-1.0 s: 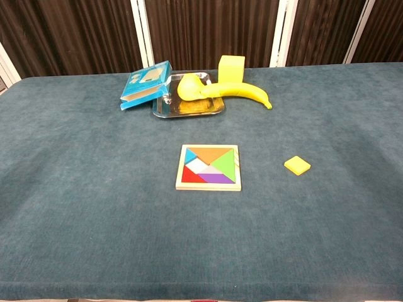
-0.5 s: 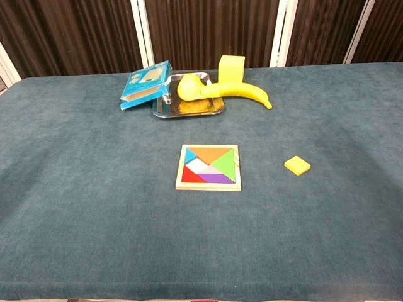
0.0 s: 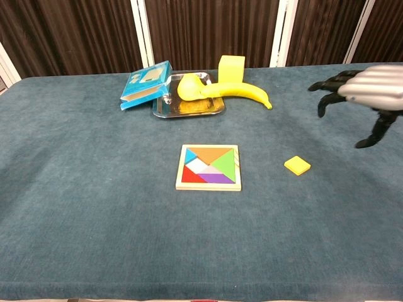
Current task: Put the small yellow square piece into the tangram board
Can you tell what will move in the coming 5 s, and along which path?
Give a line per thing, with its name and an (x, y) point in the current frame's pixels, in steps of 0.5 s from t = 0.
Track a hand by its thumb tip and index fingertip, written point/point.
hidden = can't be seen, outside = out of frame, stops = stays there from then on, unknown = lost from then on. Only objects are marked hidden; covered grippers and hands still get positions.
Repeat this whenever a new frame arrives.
small yellow square piece: (297, 165) (297, 165) (297, 165) (295, 165) (295, 165) (276, 156) (231, 133) (203, 155) (203, 160) (199, 161) (197, 164)
five-fingered robot hand: (356, 146)/(321, 116) (327, 167)/(296, 142) (309, 172)/(283, 153) (305, 171)/(285, 158) (304, 172)/(286, 158) (284, 162)/(268, 148) (239, 140)/(224, 126) (210, 162)/(197, 148) (210, 166)/(196, 152) (206, 167)/(192, 153) (204, 167)/(189, 154)

